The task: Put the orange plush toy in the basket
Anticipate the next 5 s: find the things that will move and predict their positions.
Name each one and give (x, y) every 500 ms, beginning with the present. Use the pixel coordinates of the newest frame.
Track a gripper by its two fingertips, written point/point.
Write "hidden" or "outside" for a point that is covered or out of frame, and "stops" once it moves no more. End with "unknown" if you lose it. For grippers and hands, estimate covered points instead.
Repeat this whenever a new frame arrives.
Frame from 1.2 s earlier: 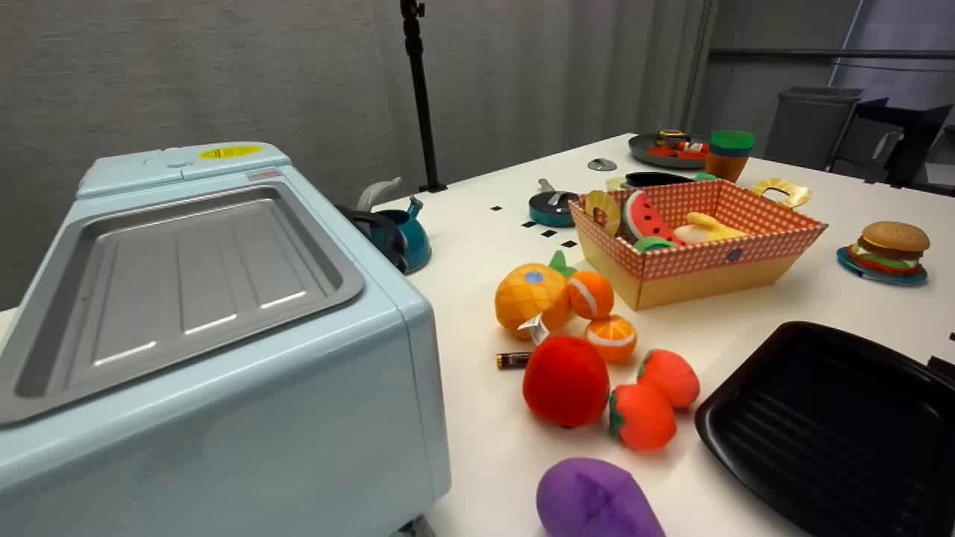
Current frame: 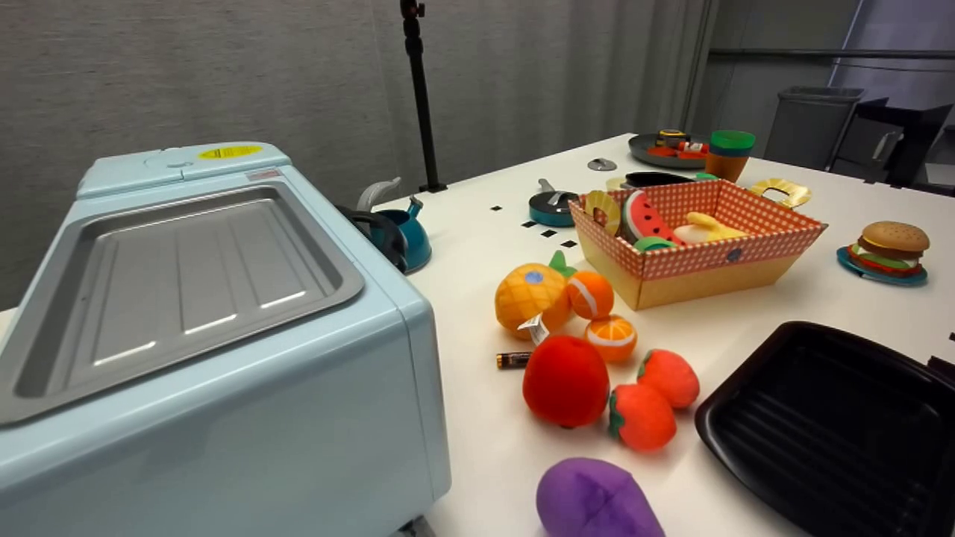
gripper: outside outside outside outside (935, 2)/outside (784, 108)/(818, 148) (716, 205)/(735, 257) (702, 264)/(717, 322) (697, 307)/(704, 368) (698, 331)/(699, 395) (684, 337)/(680, 401)

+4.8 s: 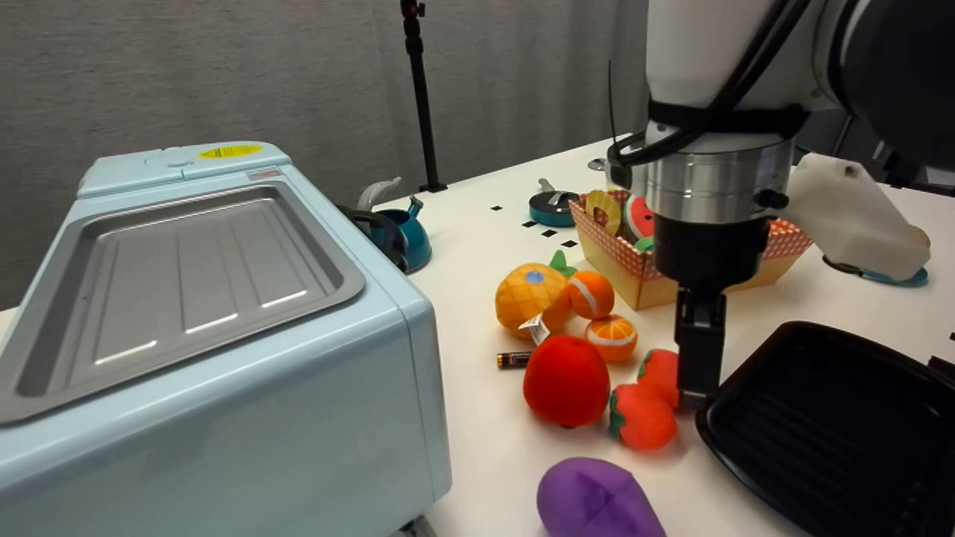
orange-red plush strawberry: (668, 379) (670, 379) (669, 370) (684, 314) (699, 132) (694, 57) (673, 104) (627, 248) stops
gripper: (694, 338)/(693, 403) (669, 342)/(661, 397) (662, 363)/(657, 385) (673, 321)/(670, 331) (692, 129)/(687, 136) (687, 55)/(680, 61) (688, 50)/(665, 69) (699, 34)/(655, 69) (693, 35)/(648, 67) (681, 28)/(631, 54) (674, 37)/(622, 55)

